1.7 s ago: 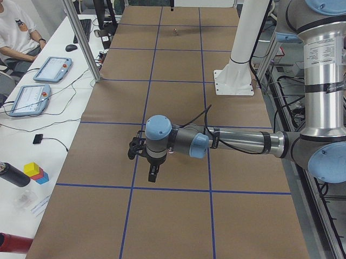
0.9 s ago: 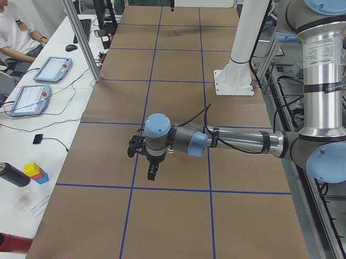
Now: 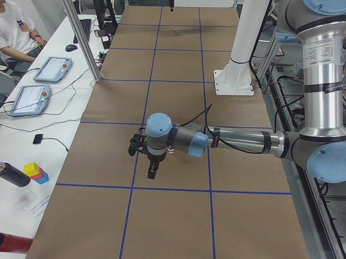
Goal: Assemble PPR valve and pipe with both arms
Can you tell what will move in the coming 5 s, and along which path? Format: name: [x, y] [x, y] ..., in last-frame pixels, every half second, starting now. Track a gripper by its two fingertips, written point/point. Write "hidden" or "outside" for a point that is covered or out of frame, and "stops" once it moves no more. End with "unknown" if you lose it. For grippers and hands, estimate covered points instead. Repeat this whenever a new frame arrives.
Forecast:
robot's left gripper: [153, 176]/[158, 158] [160, 153]/[164, 138] [168, 142]/[171, 128] [171, 143]/[173, 130] [171, 146]/[173, 134] [172, 146]/[173, 137] [172, 147]/[173, 138] [172, 147]/[174, 138] [172, 148]/[173, 139] [172, 148]/[173, 141] [168, 143]/[168, 137]

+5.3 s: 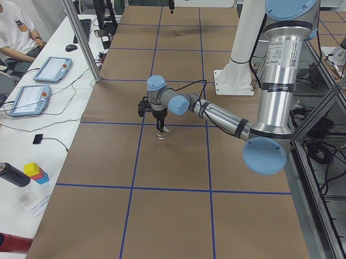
white PPR valve: [161, 133] [159, 107] [165, 84] [166, 74] [168, 74] stops
robot's left gripper: [162, 132]/[163, 127] [158, 102]/[159, 97] [166, 80]/[166, 77] [167, 70]/[167, 67] [168, 72]/[168, 68] [169, 73]/[168, 70] [169, 73]/[169, 70] [169, 74]/[169, 71] [169, 74]/[168, 68] [168, 74]/[167, 65] [165, 89]/[166, 78]
robot's right gripper: [172, 13]/[170, 8] [171, 13]/[170, 8] [171, 13]/[170, 8] [172, 13]/[170, 8] [172, 13]/[170, 8] [172, 13]/[170, 8] [172, 13]/[170, 8] [172, 13]/[170, 8] [172, 13]/[170, 8] [172, 15]/[171, 11] [174, 25]/[172, 21]

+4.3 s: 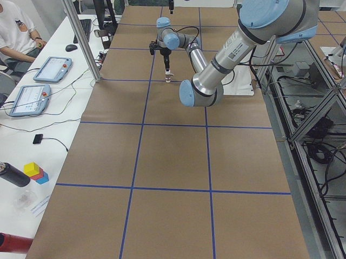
small metal pipe fitting: [176, 32] [176, 32] [176, 32] [176, 32] [176, 32] [175, 32] [174, 32] [172, 32] [166, 33] [161, 41] [159, 49]
robot's left gripper: [168, 72]/[167, 64] [167, 80]/[167, 71] [163, 96]/[164, 86] [162, 100]/[164, 89] [162, 100]/[164, 89] [162, 100]/[164, 89] [162, 101]/[164, 90] [162, 101]/[164, 90] [162, 102]/[164, 91] [162, 104]/[164, 94] [160, 111]/[163, 100]
robot's right gripper: [171, 13]/[170, 9] [173, 20]/[171, 16] [175, 29]/[174, 25] [176, 30]/[174, 26] [176, 31]/[174, 27] [176, 31]/[174, 28] [175, 31]/[174, 29] [174, 31]/[173, 29] [165, 33]/[165, 31] [158, 40]/[158, 38] [158, 53]/[159, 51]

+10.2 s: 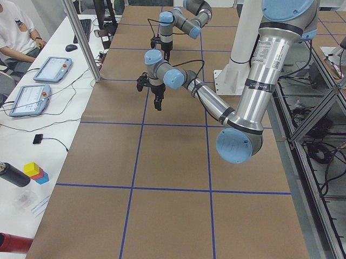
robot's left gripper: [160, 110]/[162, 99] [160, 110]/[162, 99] [160, 110]/[162, 99] [160, 110]/[162, 99] [160, 110]/[162, 99] [160, 110]/[162, 99] [160, 110]/[162, 99] [159, 111]/[162, 100] [155, 129]/[160, 116] [157, 155]/[164, 140] [157, 170]/[163, 153]
robot's right gripper: [167, 66]/[168, 64] [168, 66]/[168, 64] [168, 67]/[168, 65] [168, 67]/[169, 65] [169, 68]/[169, 65] [168, 69]/[169, 62] [168, 66]/[169, 59] [164, 48]/[165, 41] [161, 32]/[161, 26] [164, 21]/[164, 16] [165, 14]/[164, 10]

